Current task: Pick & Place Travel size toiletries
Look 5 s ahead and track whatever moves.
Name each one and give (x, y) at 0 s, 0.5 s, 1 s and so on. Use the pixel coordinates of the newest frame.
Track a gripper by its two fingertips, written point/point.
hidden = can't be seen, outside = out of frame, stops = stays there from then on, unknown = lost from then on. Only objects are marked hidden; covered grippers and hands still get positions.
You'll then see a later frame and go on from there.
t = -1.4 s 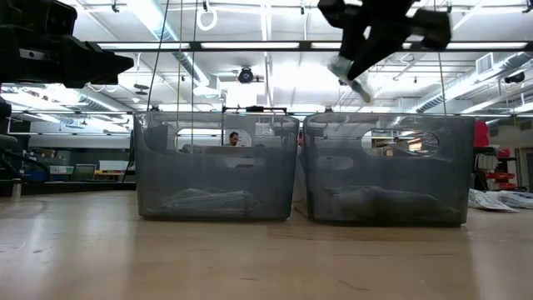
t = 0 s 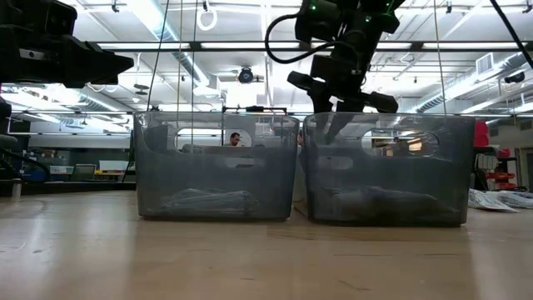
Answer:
robot's right gripper: (327, 139)/(319, 136) (328, 140)/(315, 135) (333, 140)/(310, 131) (356, 88)/(333, 79) (423, 99)/(394, 92) (503, 113)/(451, 104) outside/(503, 115) outside outside outside outside

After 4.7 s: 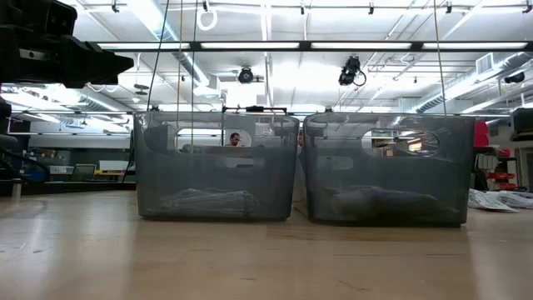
slim clear toiletry packet: hidden hidden hidden hidden hidden (398, 37) (370, 44) (310, 24) (267, 23) (244, 52) (236, 93)
robot's right gripper: outside outside outside outside outside (425, 40)/(411, 45) (368, 42)/(359, 45) (302, 11)/(297, 15) outside (239, 43)/(236, 45) (229, 91)/(225, 91)

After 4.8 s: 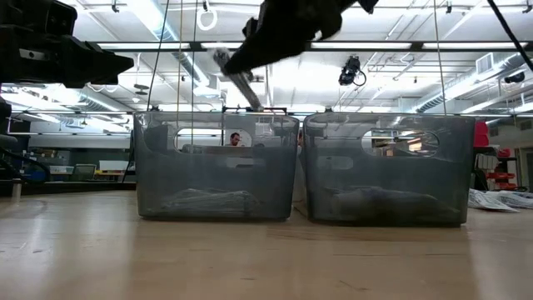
slim clear toiletry packet: (238, 79) (233, 110) (214, 179) (208, 198) stops
robot's right gripper: (234, 71)/(231, 72) (229, 101)/(224, 100) (239, 107)/(225, 104) (266, 81)/(252, 84) (301, 46)/(292, 51) (353, 50)/(349, 52) (420, 92)/(420, 92) (460, 155)/(459, 155) (462, 160)/(460, 159) (487, 179)/(466, 177) (495, 187)/(448, 181)

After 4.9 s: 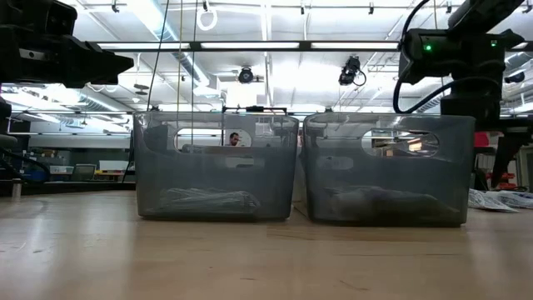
white packet with red label: (487, 201) (487, 201) (484, 201) (479, 195) (473, 184) (452, 132) (391, 75) (363, 67) (350, 88) (337, 105) (332, 180)
robot's right gripper: (494, 184)/(449, 179) (503, 200)/(453, 193) (500, 205)/(462, 201) (489, 204)/(474, 202) (486, 189)/(473, 189) (469, 135)/(456, 135) (405, 93)/(395, 93) (374, 85)/(366, 85) (364, 110)/(355, 109) (356, 129)/(346, 127) (362, 134)/(338, 132)

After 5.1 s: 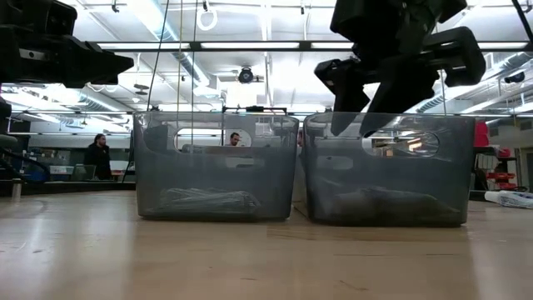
wrapped white toiletry tube: (516, 199) (516, 199) (516, 199) (516, 199) (516, 199) (516, 199) (512, 197) (483, 181) (410, 133) (393, 81) (381, 107)
robot's right gripper: (364, 135)/(337, 132) (372, 85)/(347, 90) (396, 109)/(392, 116) (437, 148)/(455, 148) (475, 177)/(496, 172) (497, 202)/(515, 195) (497, 202)/(506, 199) (466, 185)/(473, 183) (398, 126)/(403, 129) (363, 65)/(367, 75) (357, 64)/(359, 83)

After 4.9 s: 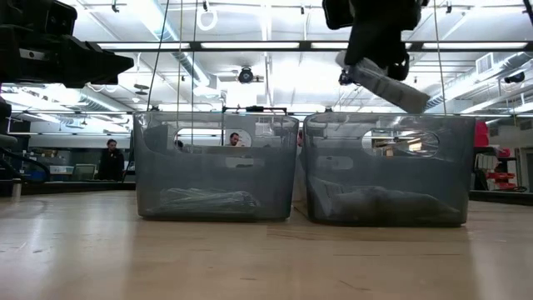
wrapped white toiletry tube: (383, 83) (373, 203) stops
robot's right gripper: (353, 67)/(356, 81) (354, 57)/(358, 90) (323, 5)/(317, 43) (305, 6)/(298, 20) (319, 53)/(319, 53) (372, 81)/(372, 81) (397, 103)/(397, 103) (410, 104)/(410, 104) (420, 98)/(419, 98) (424, 76)/(424, 76) (424, 76)/(424, 76)

